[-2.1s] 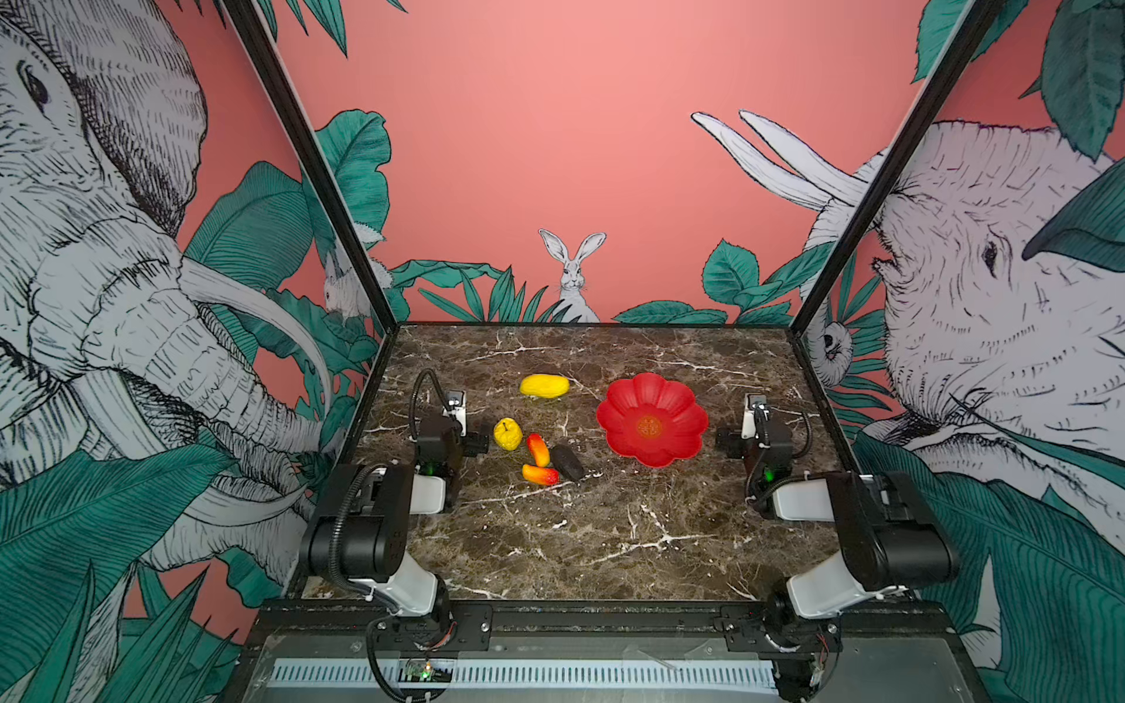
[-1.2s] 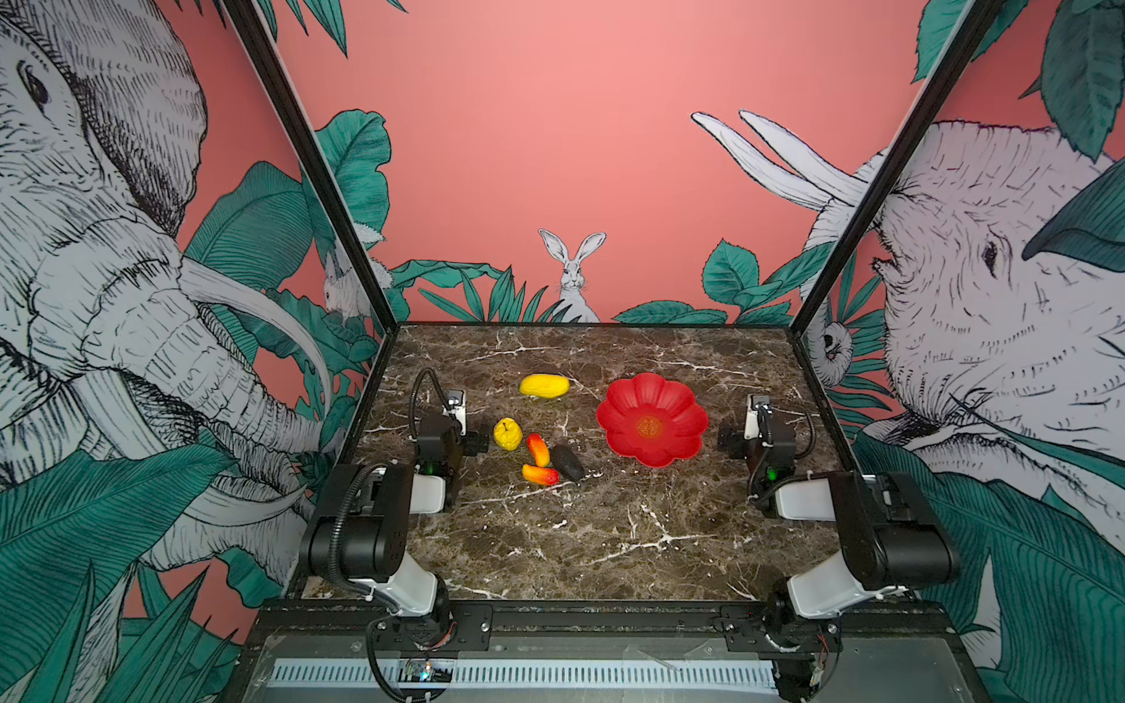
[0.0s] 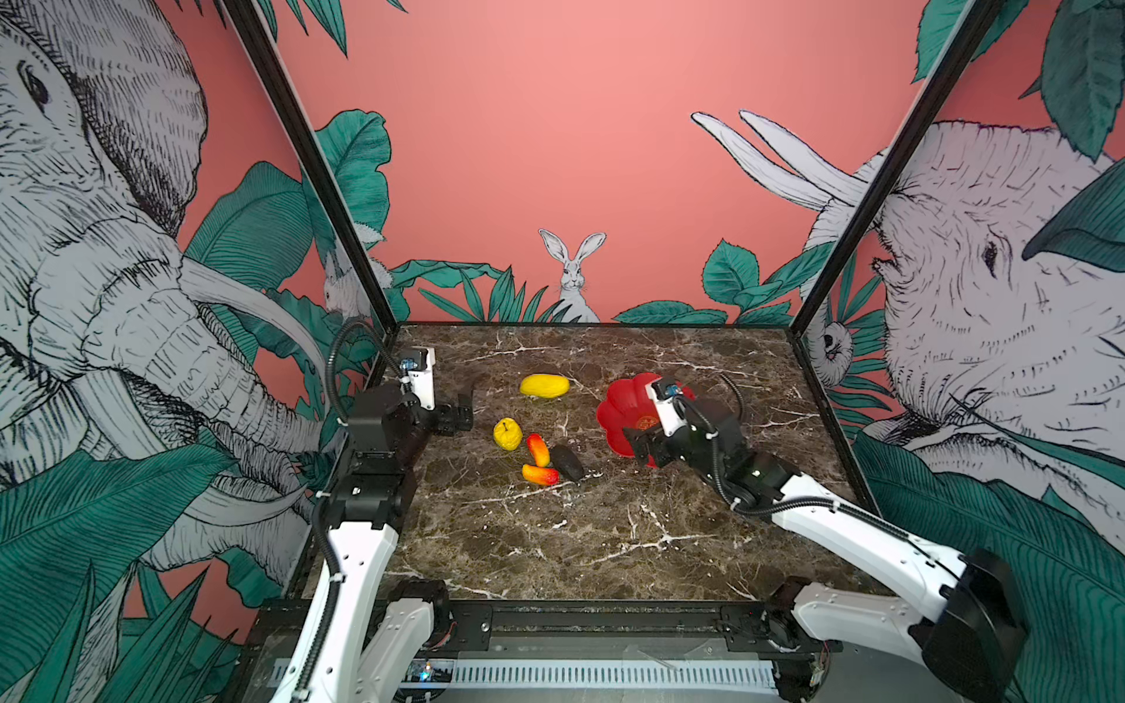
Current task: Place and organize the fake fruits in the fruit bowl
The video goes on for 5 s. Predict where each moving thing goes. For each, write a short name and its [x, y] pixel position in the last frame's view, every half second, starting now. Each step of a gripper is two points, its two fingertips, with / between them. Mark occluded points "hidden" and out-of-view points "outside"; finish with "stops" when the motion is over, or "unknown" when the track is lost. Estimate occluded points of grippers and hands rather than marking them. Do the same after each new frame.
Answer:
dark avocado: [568, 462] [568, 462] [567, 462] [573, 455] [619, 430] [660, 412] stops
left gripper: [466, 383]/[473, 383] [477, 424]/[483, 424] stops
right gripper: [622, 431]/[642, 417] [558, 483]/[579, 459] [556, 472]/[573, 452] [565, 464]/[581, 447] [611, 439]/[627, 422] [651, 420]/[668, 405] [650, 429]/[670, 413] [640, 419]/[663, 401] [604, 399]/[624, 380] [547, 393]/[562, 369] [539, 396]/[551, 371]

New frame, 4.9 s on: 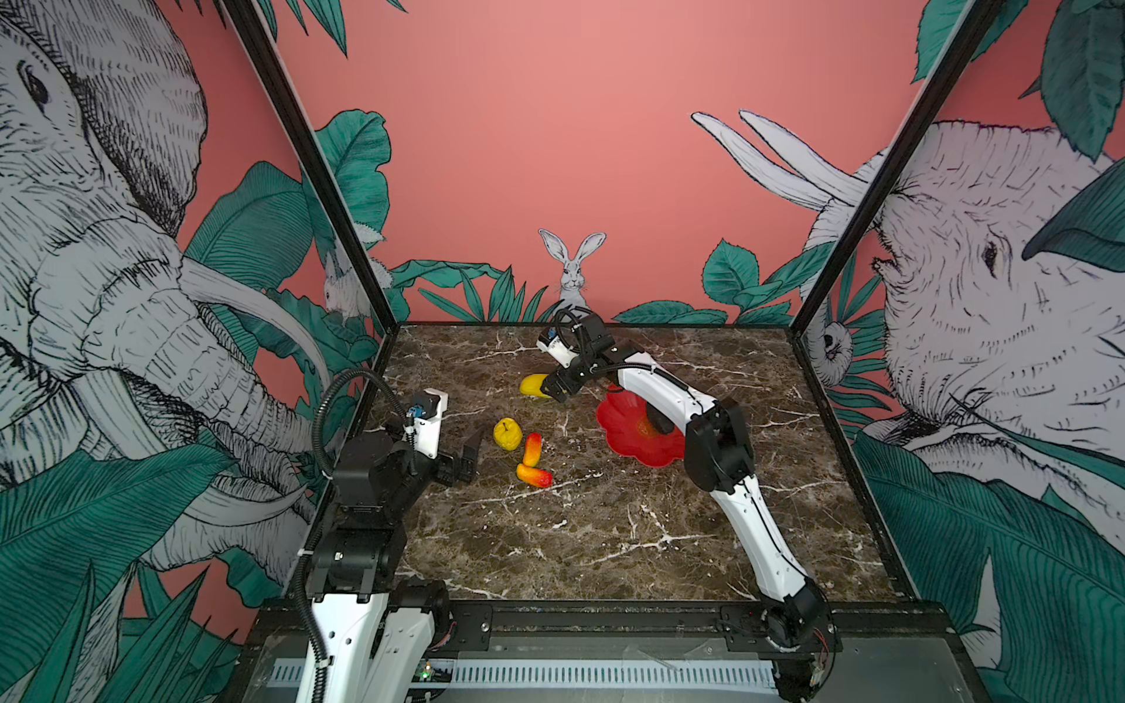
long yellow fruit: [545, 385] [545, 385] [545, 385] [543, 386] [549, 391] [608, 389] [640, 414] [649, 424] [656, 428] hidden [656, 427]
right gripper: [540, 395]/[552, 371] [536, 397]/[548, 373] [541, 397]/[552, 374] [547, 397]/[559, 377] [553, 400]/[565, 382] [608, 402]/[622, 383] [638, 426]/[653, 410] [644, 437]/[662, 419] [640, 432]/[661, 413] [557, 440]/[573, 420] [494, 445]/[510, 424]

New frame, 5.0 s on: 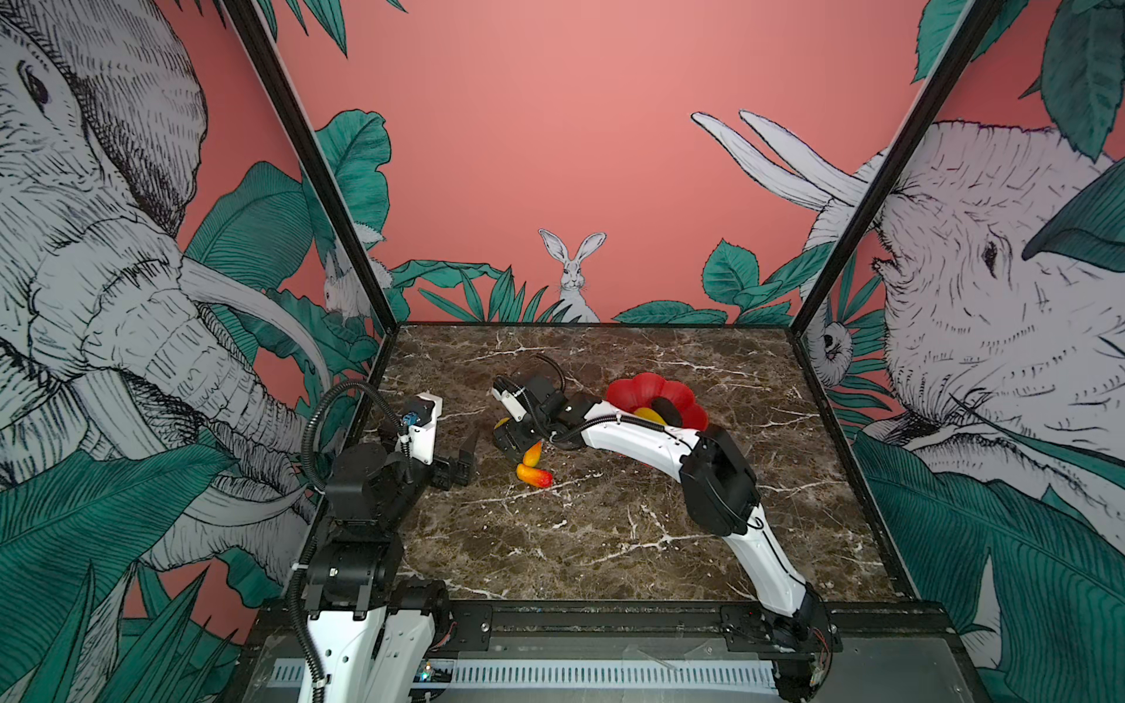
round yellow fruit: [508, 434] hidden hidden [605, 388] [617, 421] hidden [624, 427] stops
right gripper: [494, 445]/[510, 424] [499, 446]/[512, 424] [501, 445]/[513, 424] [580, 407]/[595, 385] [610, 431]/[624, 410] [613, 438]/[630, 415] [608, 415]/[625, 395] [572, 436]/[591, 414] [536, 487]/[554, 463] [526, 492]/[542, 469] [529, 489]/[540, 471]

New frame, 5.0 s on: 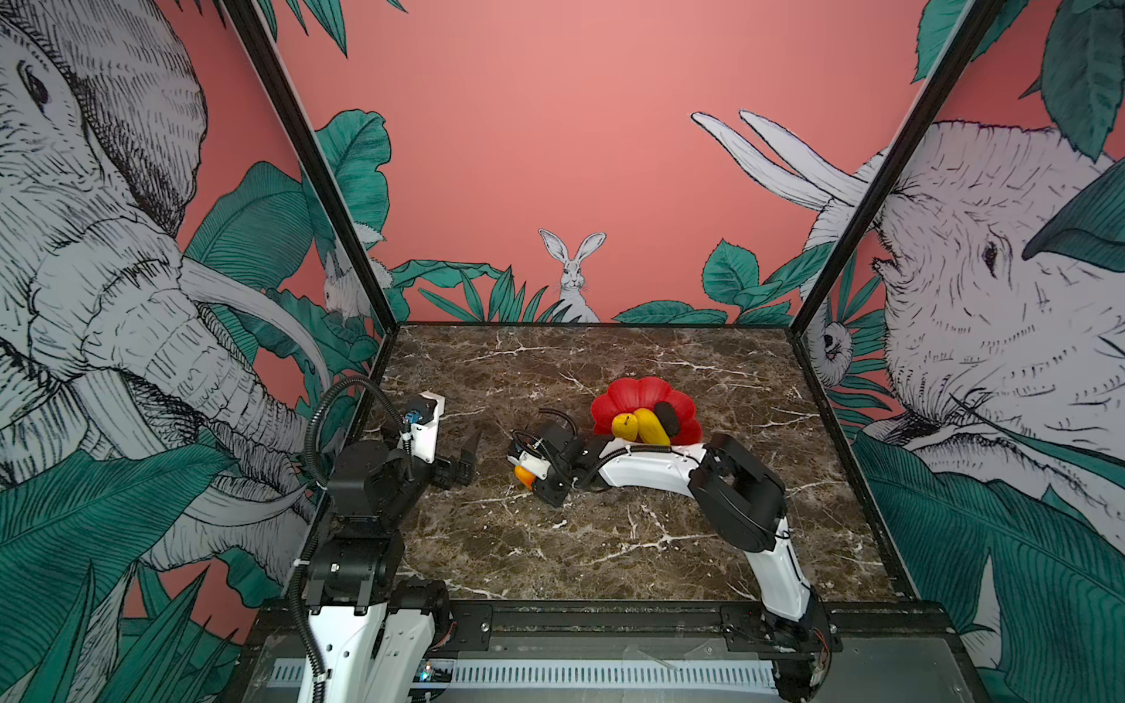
red-orange mango: [531, 478] [561, 452] [636, 446] [632, 448] [629, 448] hidden hidden hidden [633, 450] stops
red-orange mango: [533, 450] [533, 450] [533, 450] [533, 450] [533, 450] [533, 450] [533, 450] [536, 453] [585, 413] [621, 401] [629, 404]
right gripper: [529, 489]/[540, 471] [559, 462]/[569, 445] [633, 457]/[645, 439] [628, 458]/[642, 441] [596, 458]/[611, 440] [531, 455]/[548, 438] [519, 454]/[542, 441] [525, 455]/[543, 446] [587, 421]/[592, 404] [625, 410]/[625, 392] [631, 411]/[631, 393]

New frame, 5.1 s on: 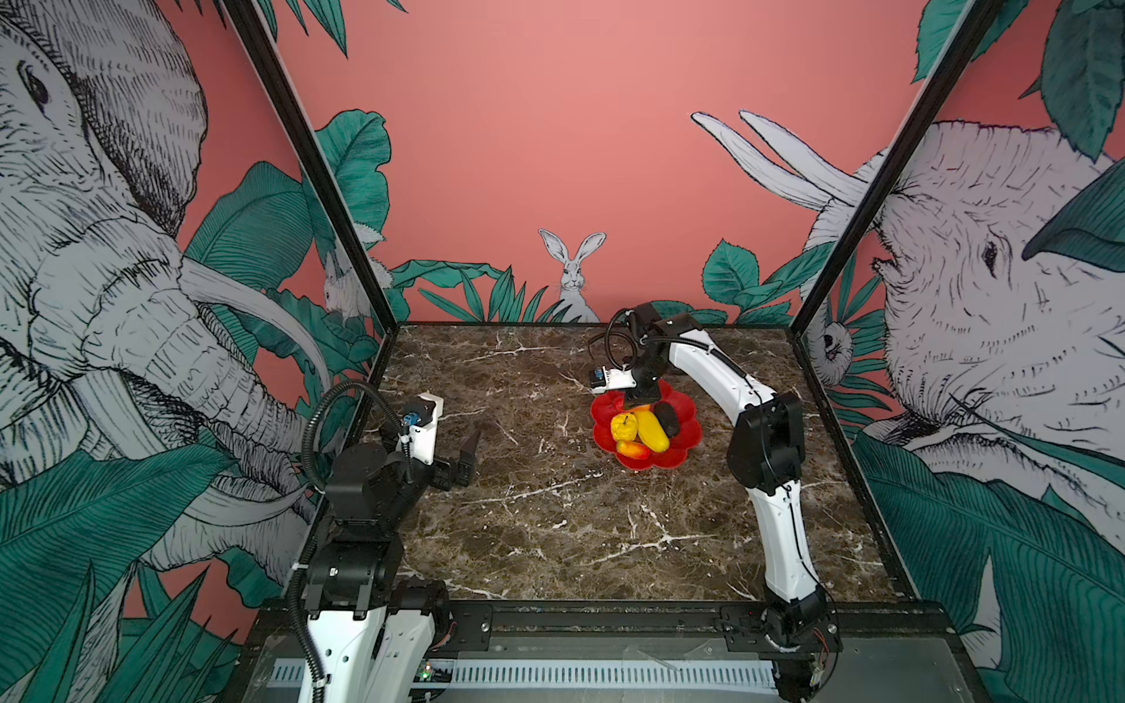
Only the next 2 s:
left gripper: [473, 429]/[478, 429] [472, 423]/[478, 423] [469, 401]/[476, 401] [475, 436]/[480, 436] [482, 420]/[487, 420]
right gripper: [631, 411]/[631, 394] [649, 413]/[650, 393] [708, 413]/[722, 404] [708, 438]/[717, 436] [717, 420]/[722, 420]

